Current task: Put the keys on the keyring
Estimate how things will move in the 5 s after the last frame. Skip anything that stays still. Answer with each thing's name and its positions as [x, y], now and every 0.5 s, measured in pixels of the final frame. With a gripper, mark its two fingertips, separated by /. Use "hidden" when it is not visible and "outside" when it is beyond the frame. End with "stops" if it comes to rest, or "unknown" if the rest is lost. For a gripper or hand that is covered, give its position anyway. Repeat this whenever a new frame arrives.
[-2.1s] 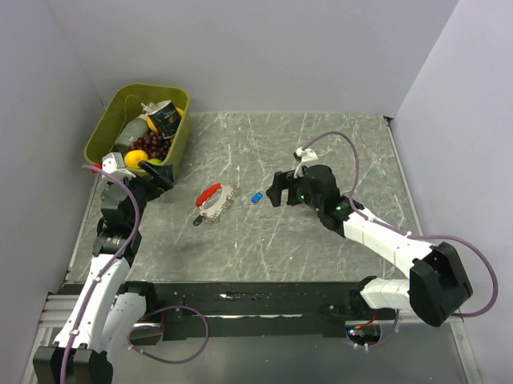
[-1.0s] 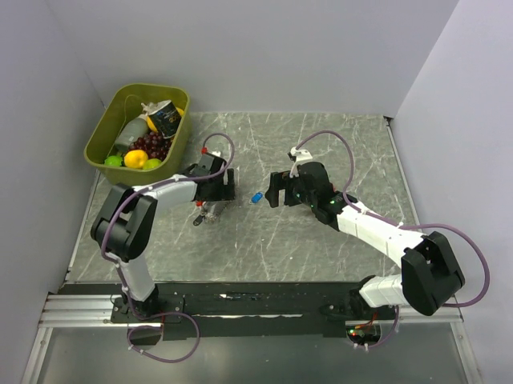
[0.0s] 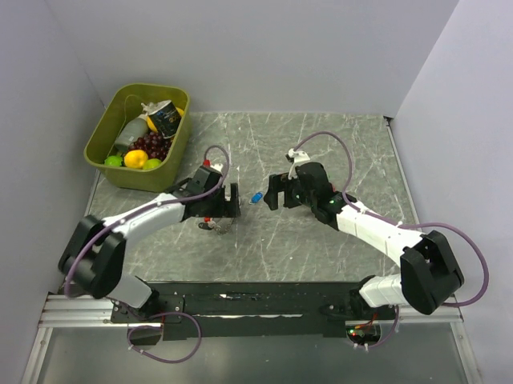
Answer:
metal keyring holder with red handle: [220, 214] [222, 214] [221, 214] [219, 218] [218, 232] [219, 232] [221, 230] [224, 219] [224, 216] stops
key with black head: [205, 226] [205, 226] [205, 227] [204, 231] [205, 247] [205, 247] [207, 247] [214, 246] [217, 245] [221, 244] [224, 243]
robot's left gripper: [214, 213]/[239, 213] [191, 213]/[215, 206] [195, 215]/[218, 208] [198, 214]/[220, 207] [193, 217]/[215, 210] [195, 225]/[216, 220] [200, 226]/[216, 226] [210, 215]/[217, 215] [200, 205]/[221, 206] [198, 222]/[215, 217] [201, 222]/[217, 214]
robot's right gripper: [265, 198]/[287, 192] [240, 204]/[255, 199] [237, 218]/[245, 215] [230, 220]/[230, 220] [227, 233]/[236, 230] [232, 219]/[247, 214] [239, 219]/[254, 215] [244, 219]/[260, 215] [247, 219]/[263, 214] [232, 225]/[233, 224] [221, 219]/[221, 219]

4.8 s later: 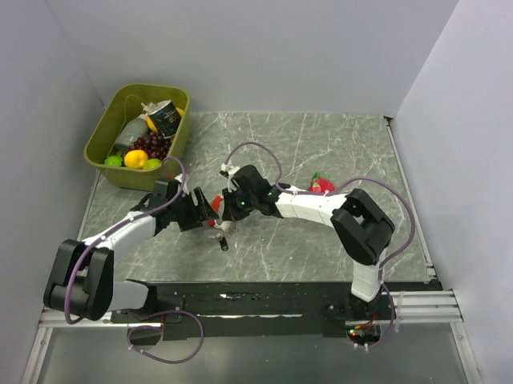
robot's left gripper: [202, 224]/[218, 217] [203, 222]/[216, 215] [203, 223]/[216, 217] [203, 224]/[217, 217] [203, 224]/[217, 218] [203, 224]/[217, 218] [204, 224]/[217, 217] [216, 219]/[219, 218] [225, 208]/[225, 208] stops
robot's right gripper: [223, 219]/[223, 219] [224, 228]/[224, 228] [230, 232]/[230, 232] [232, 239]/[232, 239] [231, 240]/[231, 240] [234, 238]/[234, 238] [243, 225]/[243, 225] [230, 225]/[230, 225] [227, 230]/[227, 230] [227, 232]/[227, 232] [224, 237]/[224, 237]

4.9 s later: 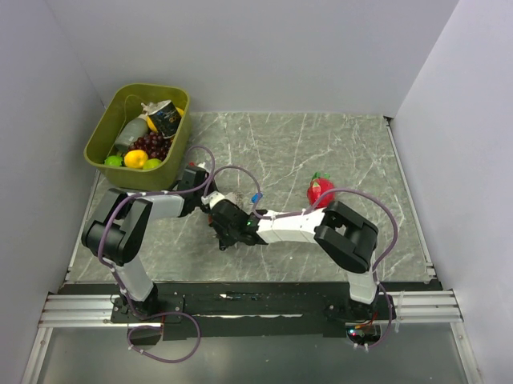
key with black head: [222, 243] [222, 241] [223, 240] [224, 240] [224, 239] [227, 239] [233, 233] [236, 227] [230, 231] [223, 238] [223, 238]
robot's left gripper: [227, 206]/[227, 206] [228, 206]/[228, 206] [226, 210]/[227, 210] [215, 216]/[229, 213] [223, 225]/[229, 224] [227, 226]/[230, 225] [229, 224]/[229, 224] [230, 214]/[230, 214] [224, 223]/[224, 223] [212, 218]/[229, 218] [210, 217]/[227, 216]
robot's right gripper: [224, 237]/[224, 237] [230, 233]/[230, 233] [253, 215]/[253, 215] [233, 225]/[235, 225] [232, 229]/[232, 229] [237, 233]/[237, 233] [248, 228]/[248, 228] [242, 219]/[247, 217] [241, 219]/[252, 213] [238, 231]/[249, 225] [223, 233]/[233, 227]

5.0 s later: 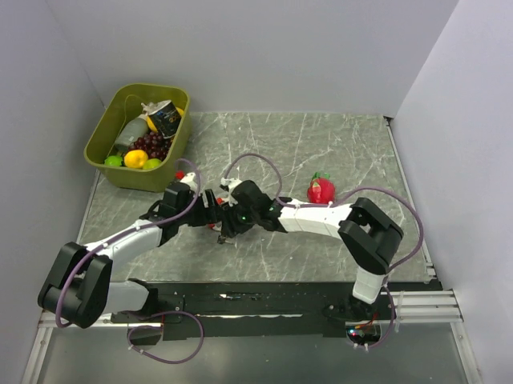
metal keyring holder with red handle: [224, 216] [224, 216] [224, 216] [228, 215] [237, 226] [238, 237] [239, 232] [241, 231] [252, 232] stops
key with black head: [223, 238] [223, 238] [223, 237] [231, 231] [236, 232] [236, 239] [237, 236] stops
robot's left gripper: [208, 217]/[225, 214] [203, 217]/[219, 212] [204, 219]/[220, 215] [205, 216]/[220, 213] [210, 203]/[222, 206] [231, 213]/[236, 218] [238, 219]/[240, 222] [241, 217]/[243, 222] [244, 219]/[244, 219] stops
robot's right gripper: [222, 232]/[232, 227] [225, 234]/[232, 230] [230, 233]/[230, 233] [235, 224]/[235, 224] [240, 216]/[240, 216] [240, 222]/[240, 222] [242, 218]/[242, 218] [242, 216]/[242, 216] [241, 215]/[241, 215] [250, 212]/[256, 194] [244, 222]/[244, 212]

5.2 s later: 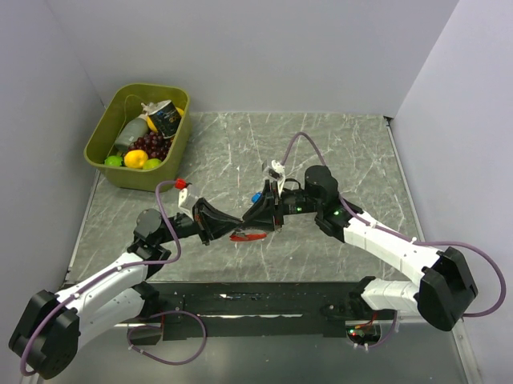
metal keyring holder with red handle: [252, 230] [252, 230] [251, 230] [230, 221] [246, 224] [236, 220] [231, 217] [247, 226] [258, 229] [254, 224] [250, 238]
key with black head: [239, 233] [239, 233] [238, 233] [238, 226] [240, 225] [234, 232] [230, 235] [243, 234] [254, 238] [252, 242] [253, 238]
robot's left gripper: [242, 222]/[242, 222] [242, 222]/[242, 222] [242, 220]/[242, 220] [232, 207]/[238, 225] [228, 203]/[239, 215] [227, 208]/[240, 218] [227, 211]/[239, 219] [218, 203]/[231, 209] [217, 203]/[230, 209] [215, 202]/[229, 208] [213, 200]/[228, 206]
robot's right gripper: [242, 224]/[242, 218] [241, 222]/[242, 215] [242, 216]/[242, 216] [244, 209]/[244, 209] [248, 207]/[248, 207] [250, 224]/[250, 224] [245, 224]/[245, 224] [246, 217]/[246, 217] [270, 216]/[270, 216] [258, 232]/[258, 232] [262, 221]/[262, 221]

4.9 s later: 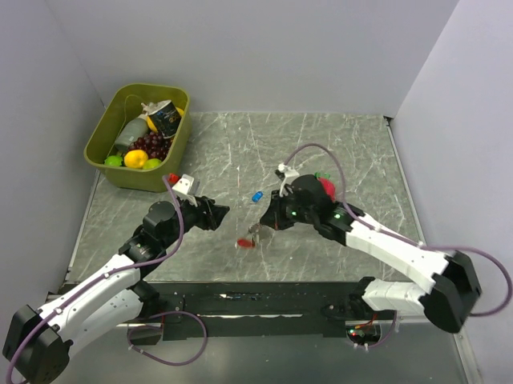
metal keyring holder with red handle: [251, 237] [247, 246] [264, 258] [265, 256] [263, 257] [260, 259] [259, 260] [259, 260] [257, 258] [254, 250] [253, 239]
key with black head: [253, 237] [248, 249] [254, 258] [252, 256] [252, 256] [249, 257] [248, 258] [248, 258] [247, 255] [244, 244] [248, 233]
robot's left gripper: [214, 201]/[228, 207] [213, 200]/[227, 206] [212, 200]/[227, 206] [225, 222]/[233, 224] [236, 232]/[244, 235] [239, 225]/[248, 227] [244, 228]/[253, 231] [245, 234]/[250, 236] [247, 234]/[247, 234] [250, 223]/[250, 223] [257, 221]/[257, 221]
robot's right gripper: [260, 221]/[260, 221] [251, 230]/[251, 230] [246, 236]/[247, 236] [258, 223]/[278, 220] [268, 250]/[287, 249] [262, 260]/[280, 260] [273, 237]/[292, 239] [278, 236]/[298, 238] [279, 236]/[299, 236] [275, 226]/[293, 220] [268, 220]/[278, 206]

